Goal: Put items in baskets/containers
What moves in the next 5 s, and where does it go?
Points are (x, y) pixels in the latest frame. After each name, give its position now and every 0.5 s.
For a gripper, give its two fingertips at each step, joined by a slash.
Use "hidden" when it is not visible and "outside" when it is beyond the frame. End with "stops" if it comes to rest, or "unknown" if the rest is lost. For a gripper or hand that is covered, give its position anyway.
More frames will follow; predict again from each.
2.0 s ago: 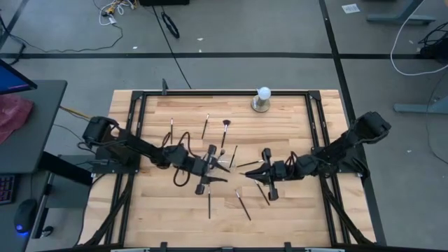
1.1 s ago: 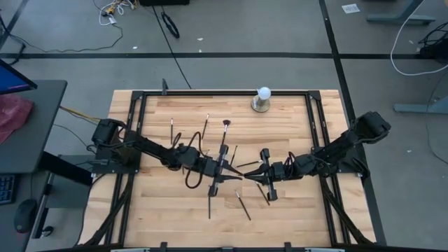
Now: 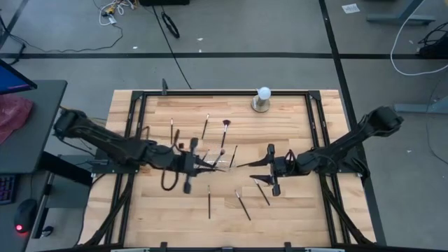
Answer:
thin black makeup brush: (213, 169) (204, 161) (197, 156) (200, 158) stops
robot's left gripper: (215, 168)/(215, 169) (196, 152)/(196, 152) (201, 156)/(201, 156) (207, 161)/(207, 162) (209, 156)/(209, 158) (208, 144)/(209, 151) (184, 126)/(187, 133) (173, 127)/(179, 132) (166, 124)/(176, 128) (164, 127)/(171, 129) (168, 131)/(170, 131)
robot's right gripper: (249, 176)/(249, 166) (247, 176)/(246, 167) (246, 176)/(246, 167) (246, 176)/(246, 167) (246, 176)/(246, 167) (246, 175)/(246, 167) (246, 175)/(245, 167) (244, 174)/(244, 166) (242, 170)/(243, 162) stops

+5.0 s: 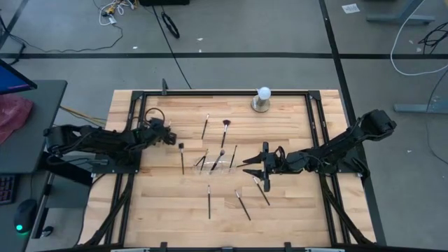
small-tipped black makeup brush: (171, 132) (176, 139) (178, 141) (180, 141) (180, 141) (182, 141) (182, 141) (183, 141) (181, 140) (181, 138) (187, 139)
robot's left gripper: (168, 131)/(170, 131) (176, 134)/(176, 135) (181, 135)/(182, 135) (178, 133)/(183, 138) (178, 135)/(182, 138) (176, 135)/(180, 138) (179, 131)/(183, 134) (184, 133)/(188, 140) (183, 134)/(186, 138) (184, 137)/(185, 137) (186, 137)/(186, 137)

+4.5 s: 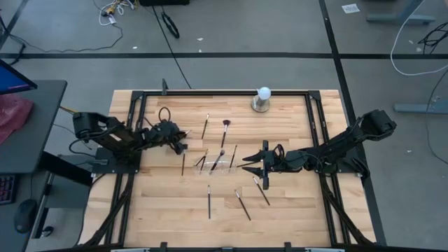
small-tipped black makeup brush: (181, 138) (187, 139) (192, 140) (198, 143) (205, 156) (208, 160) (209, 161) (209, 163) (209, 163) (209, 163) (218, 160)
robot's left gripper: (184, 137)/(185, 137) (186, 137)/(186, 137) (193, 133)/(193, 134) (207, 146)/(207, 146) (208, 158)/(208, 159) (210, 159)/(210, 160) (211, 160)/(211, 161) (211, 161)/(211, 162) (211, 162)/(210, 163) (211, 163)/(210, 164) (211, 158)/(210, 165)
robot's right gripper: (242, 167)/(242, 160) (242, 167)/(242, 160) (241, 164)/(242, 156) (228, 162)/(229, 152) (215, 159)/(217, 150) (215, 165)/(215, 158) (215, 163)/(215, 161) (215, 165)/(215, 157) (214, 168)/(214, 161) (212, 165)/(212, 164) (220, 160)/(220, 160)

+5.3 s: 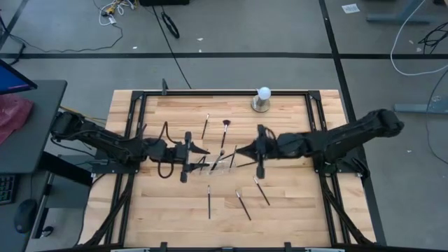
robot's left gripper: (211, 154)/(210, 164) (196, 156)/(197, 165) (190, 157)/(192, 165) (190, 156)/(192, 164) (191, 156)/(192, 164) (179, 153)/(183, 160) (175, 162)/(180, 167) (179, 156)/(183, 161) (183, 157)/(188, 162) (179, 155)/(182, 157) (179, 155)/(179, 155)
robot's right gripper: (237, 150)/(237, 150) (235, 150)/(235, 150) (229, 156)/(229, 156) (229, 156)/(229, 155) (228, 156)/(229, 152) (232, 150)/(233, 141) (245, 159)/(248, 153) (249, 161)/(252, 156) stops

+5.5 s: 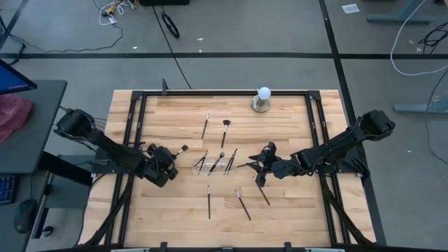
wide-headed makeup brush: (175, 156) (177, 154) (187, 135) (211, 154) (216, 156) (218, 156) (222, 157) (219, 159) (216, 162) stops
robot's left gripper: (175, 156)/(175, 156) (177, 154)/(177, 155) (186, 137)/(186, 137) (211, 155)/(211, 155) (218, 156)/(218, 156) (218, 155)/(218, 157) (206, 148)/(209, 157) (184, 146)/(188, 153) (180, 144)/(185, 151) stops
robot's right gripper: (246, 163)/(248, 158) (246, 163)/(248, 158) (239, 165)/(240, 158) (228, 163)/(230, 155) (218, 157)/(221, 148) (220, 155)/(220, 154) (225, 157)/(225, 156) (217, 158)/(217, 157) (210, 162)/(210, 162) stops

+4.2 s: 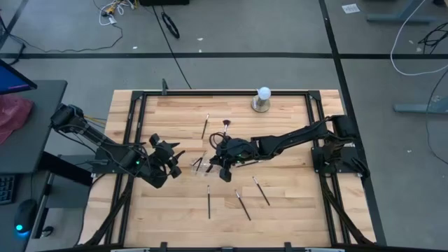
robot's left gripper: (180, 144)/(185, 150) (180, 144)/(185, 150) (180, 144)/(185, 151) (180, 144)/(185, 151) (181, 144)/(185, 151) (182, 139)/(187, 145) (191, 116)/(196, 120) (201, 116)/(207, 120) (202, 119)/(208, 124) (201, 124)/(204, 128) (197, 132)/(197, 132)
robot's right gripper: (210, 162)/(210, 161) (210, 163)/(210, 162) (209, 164)/(210, 161) (208, 155)/(209, 148) (235, 139)/(237, 135) (264, 144)/(266, 141) (260, 144)/(261, 142) stops

